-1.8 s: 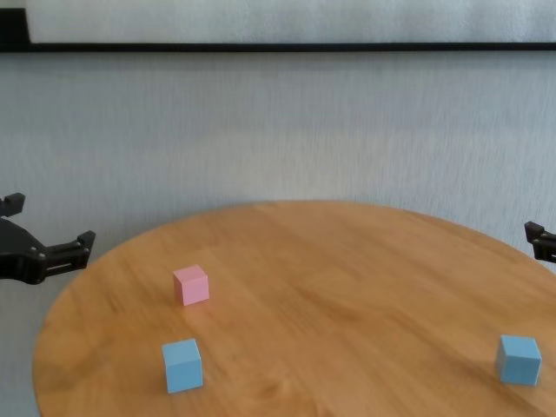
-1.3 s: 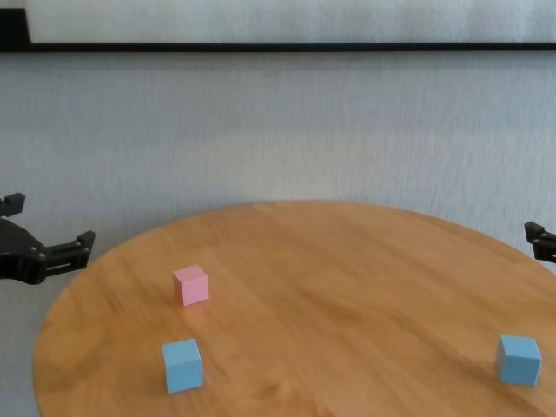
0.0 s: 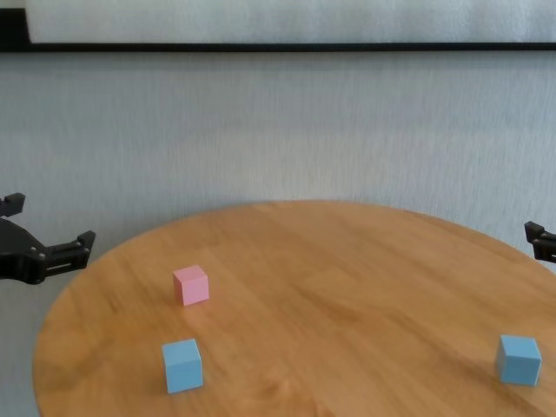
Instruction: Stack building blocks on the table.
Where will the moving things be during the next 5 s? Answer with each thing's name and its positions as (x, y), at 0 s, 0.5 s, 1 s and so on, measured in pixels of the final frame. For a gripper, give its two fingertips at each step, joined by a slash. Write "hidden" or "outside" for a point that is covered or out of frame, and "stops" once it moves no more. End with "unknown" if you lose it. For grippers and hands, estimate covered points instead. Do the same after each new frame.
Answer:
robot's left gripper: (19, 191)/(84, 225) (37, 202)/(103, 232) (82, 236)/(151, 256) (105, 269)/(180, 284) (115, 299)/(194, 311) (121, 307)/(200, 321) (124, 311)/(202, 327) (126, 323)/(203, 337) (125, 330)/(201, 344) (130, 331)/(205, 347) (130, 330)/(204, 349)

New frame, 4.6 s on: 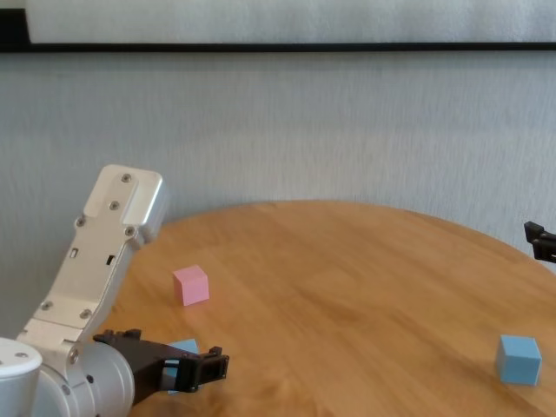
light blue cube: (182, 366) (181, 365) (178, 364) (174, 363) (175, 358) (177, 355) (177, 355) (184, 350) (229, 334) (274, 318) (322, 320)
robot's left gripper: (131, 331)/(205, 348) (129, 329)/(203, 349) (133, 330)/(199, 347) (145, 332)/(190, 343) (151, 334)/(183, 342) (152, 334)/(182, 341) (154, 334)/(183, 341) (156, 324)/(185, 334) (181, 301)/(208, 314) (246, 286)/(271, 300) (310, 298)/(334, 315)

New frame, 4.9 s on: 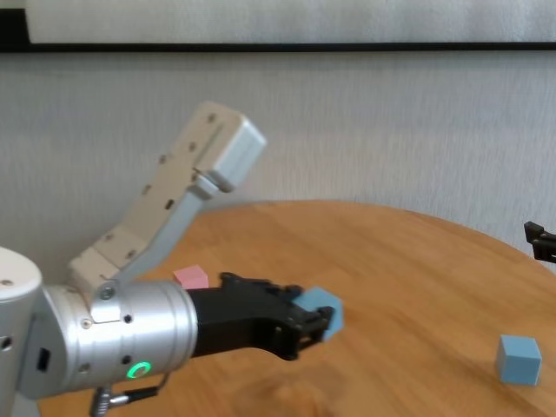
light blue cube: (318, 314) (340, 347) (349, 372) (346, 377) (343, 381) stops
robot's left gripper: (299, 294)/(323, 310) (334, 322)/(357, 342) (335, 340)/(357, 360) (333, 343)/(356, 364) (330, 335)/(362, 364) (306, 283)/(357, 320) (236, 202)/(300, 233) (175, 163)/(244, 191) (167, 160)/(236, 189) (171, 163)/(240, 192) (173, 164)/(241, 193)
robot's right gripper: (523, 228)/outside (523, 228)/outside (523, 228)/outside (523, 228)/outside (523, 228)/outside (523, 228)/outside (523, 228)/outside (523, 228)/outside (522, 226)/outside (511, 247)/outside (499, 292)/outside

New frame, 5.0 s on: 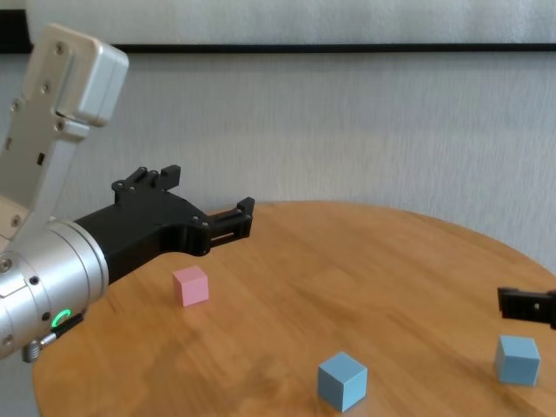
robot's right gripper: (499, 292)/outside (489, 313)/outside (486, 326)/outside (483, 338)/outside (478, 342)/outside (474, 343)/outside (473, 350)/(554, 352) (472, 352)/(554, 354) (479, 351)/(547, 353) (492, 351)/(534, 352) (498, 352)/(528, 352)

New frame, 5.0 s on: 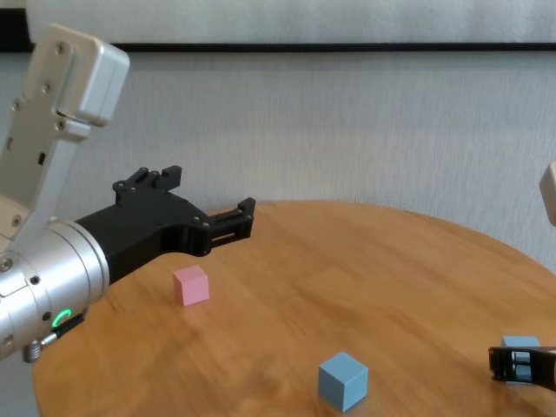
light blue cube: (521, 361) (517, 360) (436, 336) (398, 336) (366, 338) (364, 347) (361, 356) (354, 354) (346, 348) (338, 342) (338, 346)
robot's right gripper: (498, 352)/(528, 352) (477, 345)/(506, 344) (418, 332)/(444, 327) (374, 332)/(400, 325) (345, 337)/(371, 329) (337, 346)/(362, 337) (340, 358)/(363, 347) (333, 345)/(356, 334) (325, 338)/(348, 326) (318, 346)/(340, 333) (317, 351)/(339, 338)

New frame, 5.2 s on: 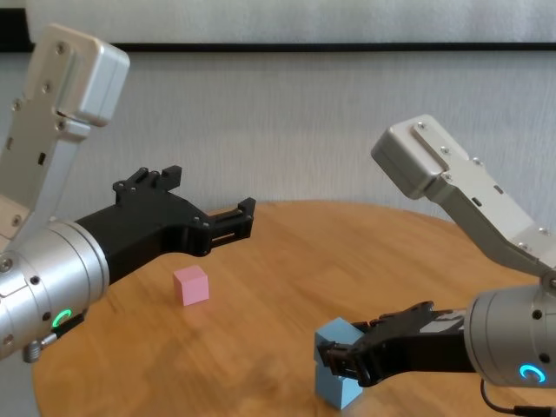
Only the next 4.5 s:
robot's right gripper: (318, 351)/(340, 338) (318, 351)/(340, 337) (312, 353)/(345, 333) (302, 355)/(355, 323) (311, 307)/(375, 274) (362, 216)/(430, 196) (392, 178)/(460, 163) (380, 187)/(440, 167) (384, 182)/(440, 163) (378, 171)/(437, 155)

